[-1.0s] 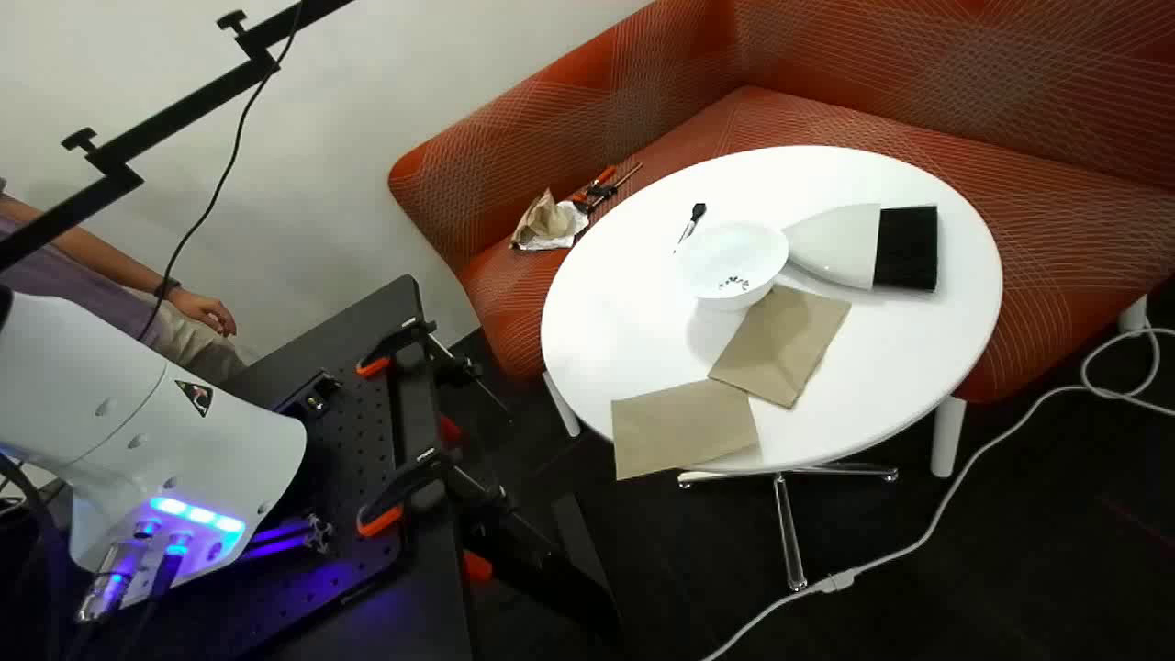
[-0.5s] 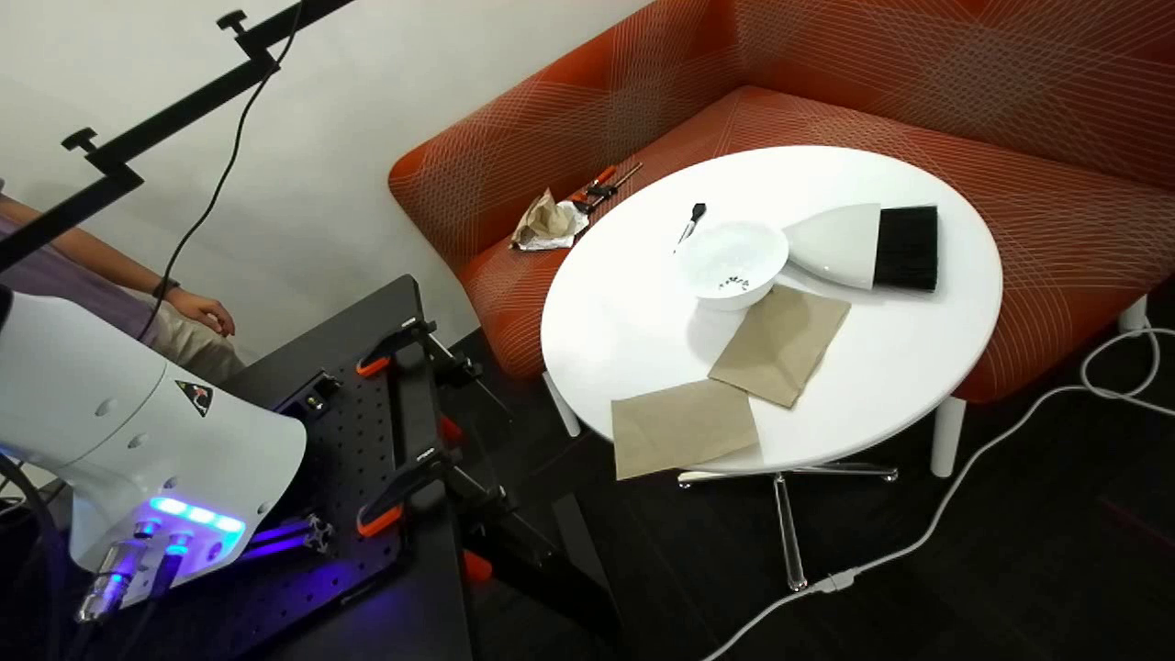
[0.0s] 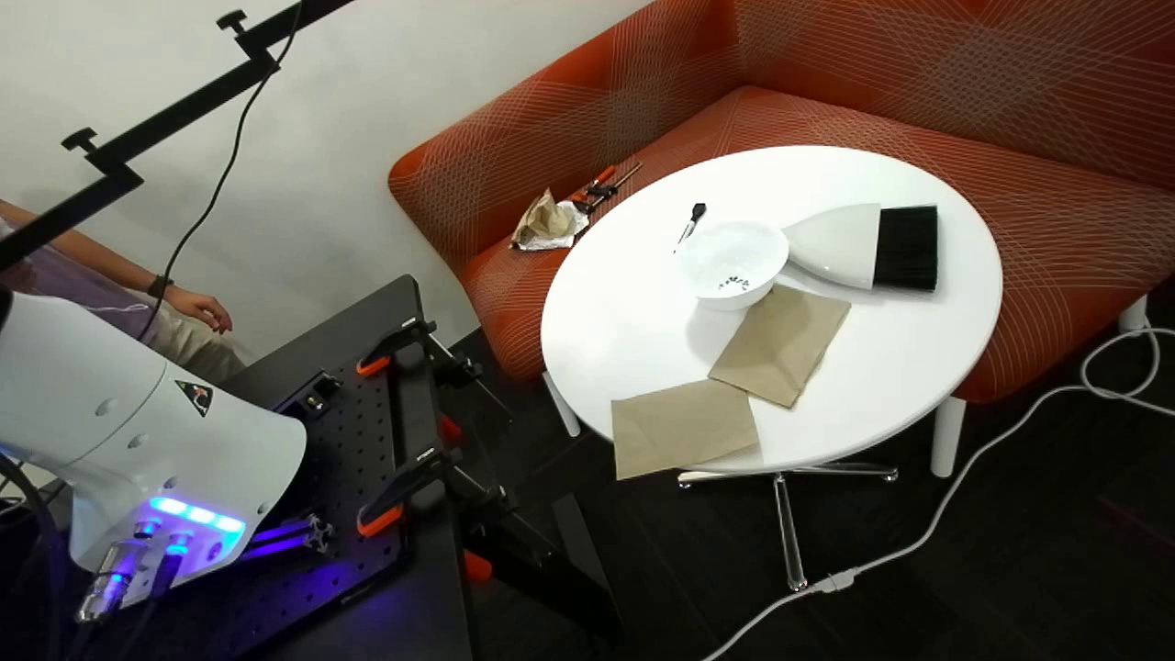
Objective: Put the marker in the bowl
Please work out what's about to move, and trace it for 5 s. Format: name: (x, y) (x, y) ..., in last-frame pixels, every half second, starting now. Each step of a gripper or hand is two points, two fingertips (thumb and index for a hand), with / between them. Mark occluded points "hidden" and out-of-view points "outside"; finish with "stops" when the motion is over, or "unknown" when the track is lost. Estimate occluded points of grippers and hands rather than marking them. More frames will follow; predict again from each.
white cup: hidden (48, 274) (95, 285) hidden hidden (29, 294) (99, 316) (124, 324) (136, 332) (137, 338) (141, 344)
hand on the left: (6, 274)/(31, 264) (44, 286)/(88, 261) (93, 299)/(143, 273) (36, 288)/(75, 271) outside (29, 306)/(66, 294) (101, 330)/(139, 314) (128, 338)/(166, 324) (141, 345)/(176, 330) (144, 351)/(178, 337) (148, 358)/(182, 349)
gripper: outside outside outside (559, 52)/(508, 54) (565, 54)/(515, 56) (596, 80)/(542, 83) (653, 133)/(596, 136) (692, 164)/(636, 165) (701, 182)/(647, 181) (707, 202)/(655, 199) (709, 211)/(658, 207)

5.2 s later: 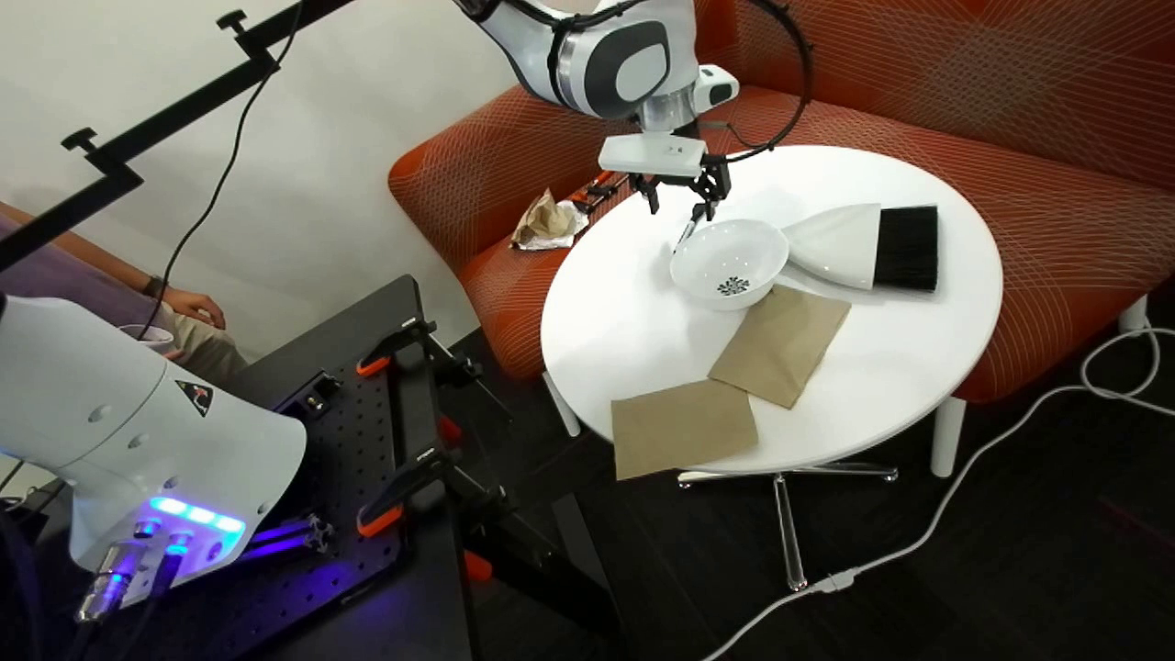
black and white marker: (688, 228) (688, 228) (688, 228) (690, 227) (700, 201) (718, 178) (738, 183) (756, 189) (750, 213) (745, 236) (740, 257)
white cup: (143, 347) (146, 349) (148, 350) (142, 345) (86, 319) (37, 297) hidden hidden hidden hidden hidden
gripper: (709, 216)/(658, 211) (711, 226)/(660, 220) (713, 233)/(668, 228) (702, 234)/(686, 233) (702, 225)/(696, 224) (725, 142)/(719, 141) (750, 143)/(744, 142) (751, 198)/(746, 196) (735, 229)/(730, 227) (735, 240)/(712, 226) (744, 229)/(705, 206)

